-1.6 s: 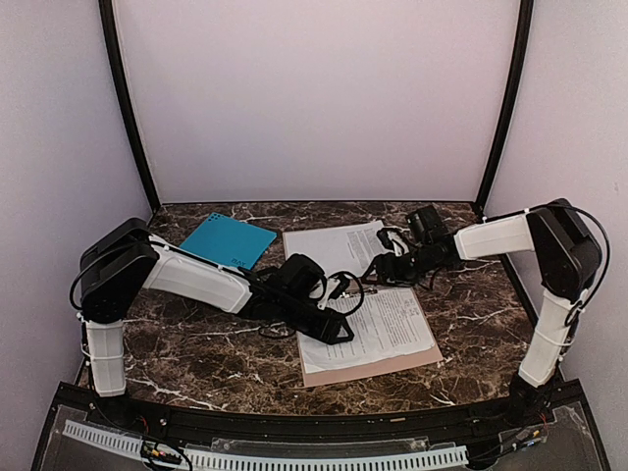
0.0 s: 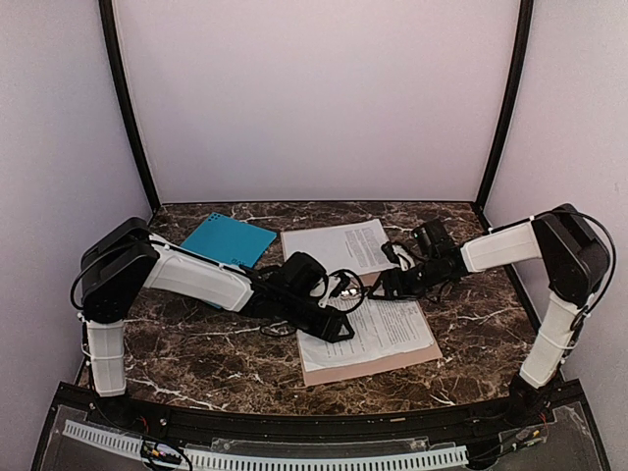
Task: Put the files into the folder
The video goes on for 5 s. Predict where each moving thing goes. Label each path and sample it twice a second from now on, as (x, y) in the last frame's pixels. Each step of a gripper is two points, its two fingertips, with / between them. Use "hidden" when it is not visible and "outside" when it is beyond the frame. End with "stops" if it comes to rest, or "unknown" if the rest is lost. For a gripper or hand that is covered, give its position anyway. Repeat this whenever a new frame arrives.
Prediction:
open tan folder with papers: (353, 302) (352, 305) (351, 308) (350, 310) (349, 313) (348, 316) (346, 318) (345, 321) (344, 324) (343, 326) (342, 329)
robot's left gripper: (336, 329)/(353, 335) (335, 299)/(354, 306) (335, 274)/(348, 277) (342, 279)/(354, 280) (345, 280)/(352, 280) (344, 278)/(349, 278) (345, 281)/(346, 281) (344, 291)/(344, 291) (331, 308)/(331, 308) (327, 314)/(327, 313) (324, 317)/(324, 317)
robot's right gripper: (369, 295)/(387, 296) (369, 295)/(386, 295) (369, 295)/(386, 295) (369, 295)/(386, 295) (369, 295)/(386, 295) (369, 295)/(386, 295) (371, 297)/(387, 296) (371, 291)/(387, 286) (363, 315)/(378, 302) (345, 335)/(354, 321) (343, 331)/(349, 321)

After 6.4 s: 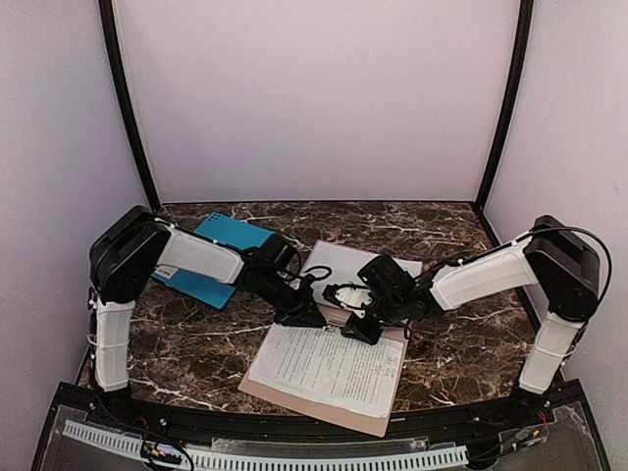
robot's left gripper: (319, 331)/(322, 329) (317, 332)/(322, 330) (320, 331)/(321, 331) (320, 326)/(324, 324) (322, 317)/(328, 315) (320, 308)/(329, 306) (321, 303)/(329, 301) (322, 304)/(332, 302) (324, 307)/(334, 303) (326, 308)/(334, 305) (329, 308)/(336, 306)

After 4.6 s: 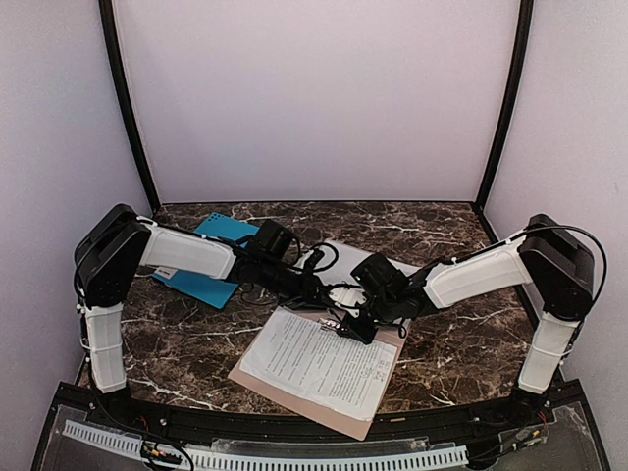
robot's left gripper: (327, 308)/(334, 306) (330, 309)/(336, 306) (329, 316)/(336, 312) (329, 322)/(336, 317) (332, 317)/(338, 313) (331, 317)/(335, 315) (329, 317)/(331, 315) (324, 319)/(325, 318) (321, 322)/(322, 321) (315, 325)/(317, 323) (313, 327)/(316, 324)

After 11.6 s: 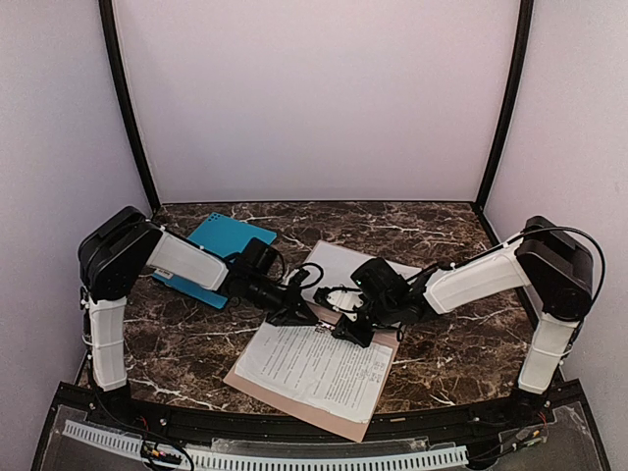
robot's left gripper: (310, 327)/(311, 326) (309, 328)/(310, 327) (310, 326)/(311, 325) (309, 329)/(310, 328) (308, 329)/(309, 329) (307, 330)/(308, 329) (309, 319)/(310, 318) (313, 318)/(314, 318) (311, 327)/(312, 326) (307, 338)/(308, 338) (303, 341)/(303, 340)

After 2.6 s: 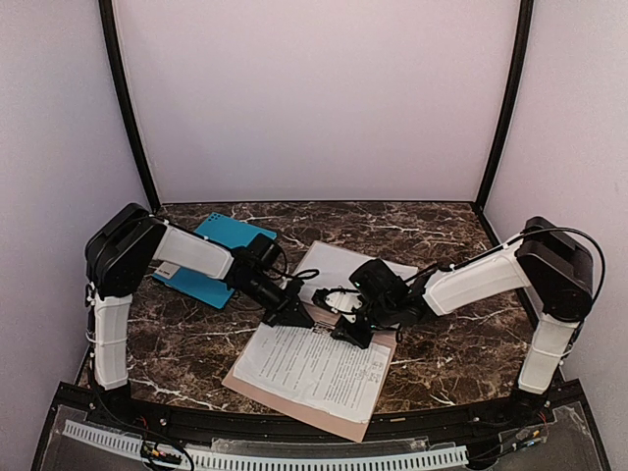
robot's left gripper: (306, 330)/(306, 329) (309, 319)/(310, 318) (314, 318)/(315, 318) (311, 329)/(311, 329) (306, 340)/(307, 339) (303, 340)/(303, 340) (303, 328)/(306, 326) (310, 320)/(314, 318) (313, 321)/(318, 317) (314, 322)/(314, 321) (310, 328)/(310, 327)

